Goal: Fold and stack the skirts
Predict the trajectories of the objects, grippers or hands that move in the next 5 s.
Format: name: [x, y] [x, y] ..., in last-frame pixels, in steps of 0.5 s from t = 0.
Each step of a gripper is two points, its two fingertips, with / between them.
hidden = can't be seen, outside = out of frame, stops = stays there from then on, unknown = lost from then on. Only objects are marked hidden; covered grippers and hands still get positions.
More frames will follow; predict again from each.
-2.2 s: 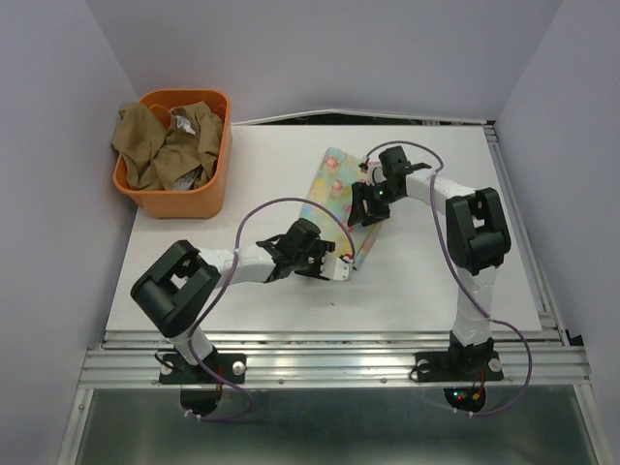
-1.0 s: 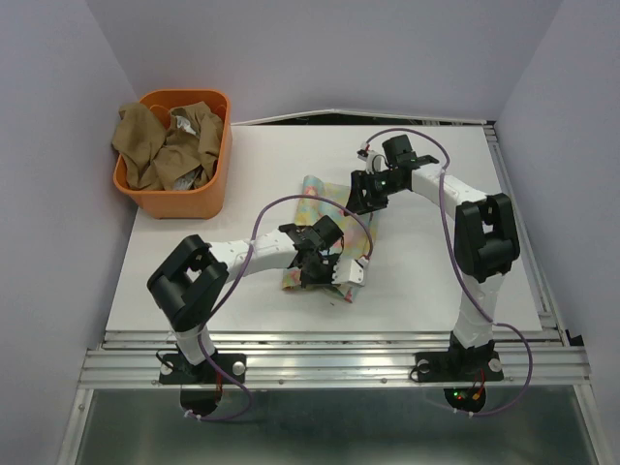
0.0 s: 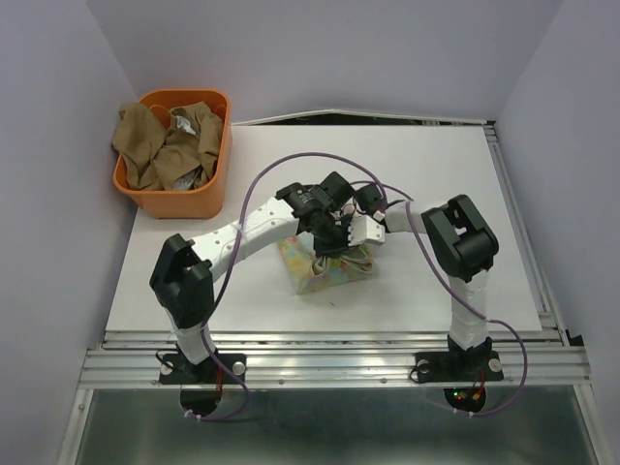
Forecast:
pastel floral skirt: [327, 259] [327, 261] [326, 263] [326, 266] [327, 266] [327, 266] [327, 266] [329, 266] [331, 262] [354, 249] [375, 239]
robot's left gripper: [337, 256]/[337, 256] [330, 280]/[330, 280] [328, 285]/[328, 285] [330, 253]/[330, 253] [328, 237]/[328, 237] [323, 225]/[324, 242] [319, 217]/[325, 233] [307, 246]/[315, 252] [302, 256]/[311, 259] [292, 187]/[315, 202] [266, 163]/[294, 183]
robot's right gripper: [320, 265]/[326, 266] [310, 205]/[322, 201] [312, 217]/[322, 213] [320, 236]/[325, 233] [321, 241]/[325, 239] [322, 241]/[327, 239] [317, 221]/[328, 219] [330, 198]/[341, 195] [334, 261]/[344, 264] [357, 239]/[373, 236] [369, 213]/[392, 205]

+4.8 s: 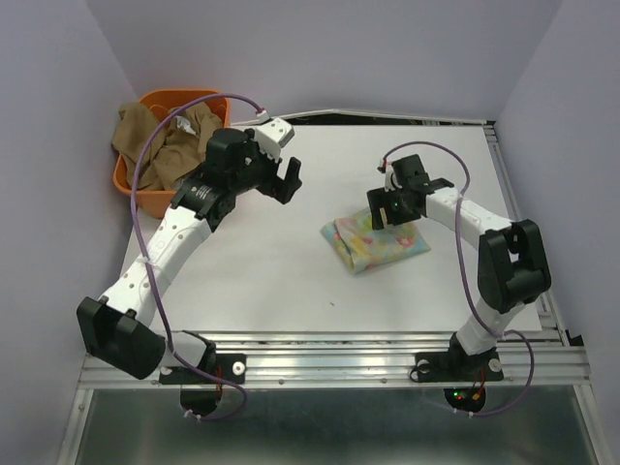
pastel floral skirt: [375, 239] [375, 239] [388, 225] [432, 170] [444, 155] stops
brown pleated skirt: [167, 146] [167, 146] [167, 146] [167, 146] [167, 146] [167, 146] [167, 146] [167, 146] [168, 145] [174, 122] [223, 94]
robot's left gripper: [274, 163]/[301, 182] [260, 167]/[288, 187] [257, 173]/[286, 193] [261, 175]/[288, 194] [254, 172]/[282, 187] [196, 93]/[231, 101] [155, 112]/[184, 111] [175, 129]/[198, 124] [181, 126]/[182, 126] [156, 52]/[156, 52] outside
robot's right gripper: [373, 226]/[396, 220] [362, 250]/[385, 240] [370, 239]/[394, 233] [416, 185]/[442, 180] [425, 168]/[451, 164] [446, 110]/[479, 105] [428, 167]/[459, 164] [423, 191]/[452, 191] [422, 193]/[450, 193] [421, 190]/[449, 190] [420, 185]/[447, 184]

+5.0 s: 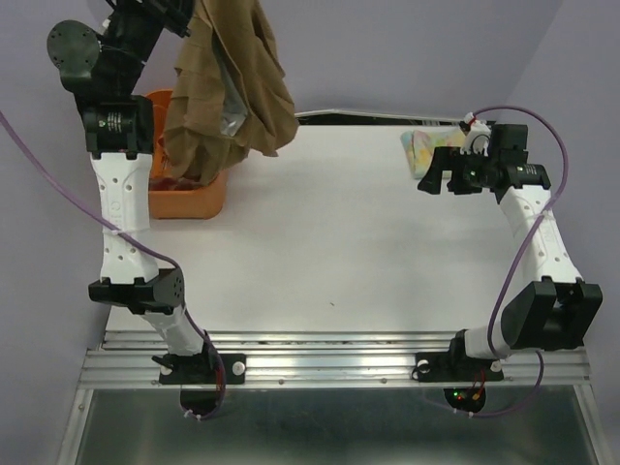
brown pleated skirt: [227, 92] [352, 177] [367, 246] [368, 259] [370, 260] [373, 260] [373, 257] [373, 256] [373, 255] [371, 252] [362, 235]
robot's left gripper: outside [315, 75]/[315, 75] [359, 210]/[359, 210] [364, 224]/[364, 224] [368, 217]/[368, 221] [293, 211]/[307, 237] [284, 245]/[289, 276] [313, 253]/[315, 285] [307, 258]/[308, 267] [293, 226]/[293, 226] [262, 159]/[262, 159]
robot's right gripper: [419, 185]/[447, 184] [422, 182]/[450, 177] [418, 199]/[439, 180] [378, 239]/[388, 208] [374, 215]/[374, 215] [380, 194]/[380, 193] [379, 189]/[379, 188] [378, 186]/[379, 186] [380, 185]/[380, 185] [387, 182]/[388, 182] [405, 186]/[405, 186]

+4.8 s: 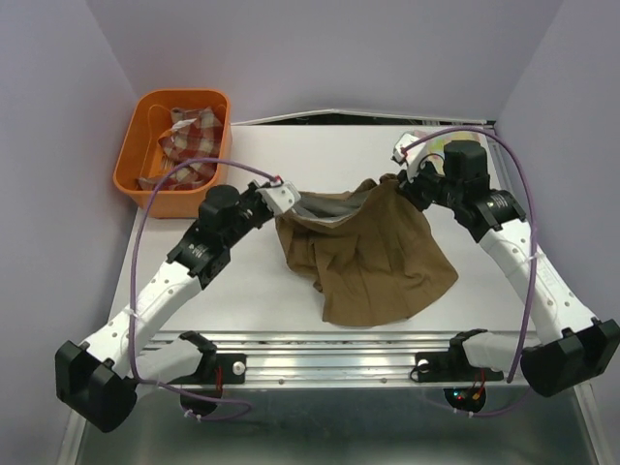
brown pleated skirt: [367, 250] [355, 217] [348, 173] [343, 181] [338, 189] [340, 220] [338, 232] [338, 232] [336, 237] [333, 243] [333, 248]
robot's left gripper: [272, 188]/[272, 188] [260, 150]/[260, 150] [272, 80]/[272, 80] [262, 65]/[262, 65] [269, 219]/[269, 219] [275, 258]/[275, 259] [279, 232]/[288, 255] [284, 248]/[287, 254] [318, 291]/[318, 295] [366, 256]/[368, 272] [280, 235]/[285, 244]
robot's right gripper: [397, 187]/[398, 186] [406, 181]/[406, 180] [406, 97]/[407, 97] [405, 70]/[405, 69] [389, 233]/[389, 233] [401, 276]/[400, 253] [396, 230]/[406, 208] [387, 228]/[397, 219] [382, 213]/[393, 205] [381, 191]/[395, 181] [405, 241]/[417, 232]

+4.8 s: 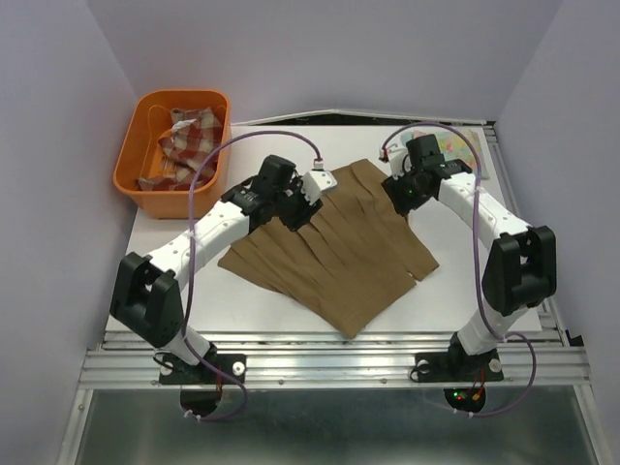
brown pleated skirt: [332, 246] [334, 250] [335, 254] [336, 256] [336, 256] [336, 257] [339, 252] [342, 222] [346, 243] [347, 253] [348, 259]
robot's left gripper: [303, 211]/[310, 222] [279, 263]/[281, 271] [331, 311]/[328, 321] [331, 167]/[338, 194] [302, 151]/[317, 171] [306, 173]/[314, 190] [305, 182]/[305, 182] [295, 127]/[295, 127] [301, 206]/[301, 206] [308, 251]/[308, 251] [324, 253]/[324, 253]
robot's right gripper: [397, 210]/[411, 201] [406, 240]/[417, 231] [387, 213]/[396, 202] [393, 176]/[409, 157] [385, 195]/[401, 176] [393, 208]/[404, 190] [398, 197]/[399, 196] [399, 168]/[399, 168] [410, 204]/[410, 204] [409, 221]/[409, 221] [414, 211]/[414, 211]

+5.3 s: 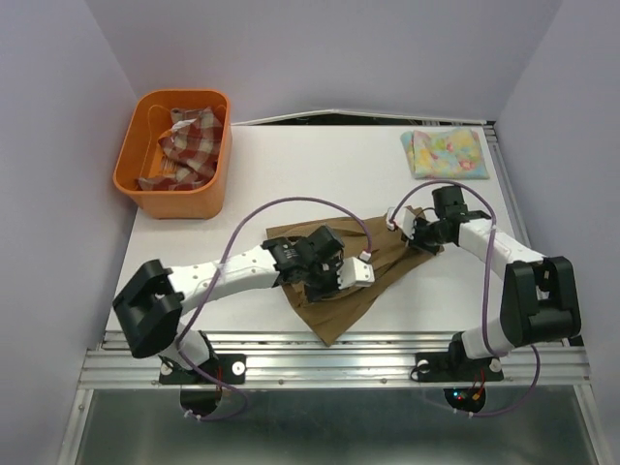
brown pleated skirt: [349, 268] [350, 268] [348, 261] [343, 239] [333, 228] [324, 225] [319, 223] stops
robot's left gripper: [329, 296]/[329, 296] [334, 277]/[335, 296] [310, 266]/[315, 273] [306, 214]/[311, 219] [297, 169]/[311, 181] [331, 238]/[333, 262] [328, 285]/[328, 293] [324, 272]/[324, 272] [323, 286]/[323, 286] [327, 286]/[327, 286] [328, 280]/[328, 280]
robot's right gripper: [415, 246]/[415, 245] [415, 231]/[422, 208] [406, 210]/[413, 193] [409, 241]/[412, 234] [365, 254]/[370, 246] [382, 257]/[392, 253] [387, 256]/[397, 249] [391, 249]/[400, 232] [387, 260]/[392, 240] [383, 270]/[384, 247] [383, 259]/[383, 259]

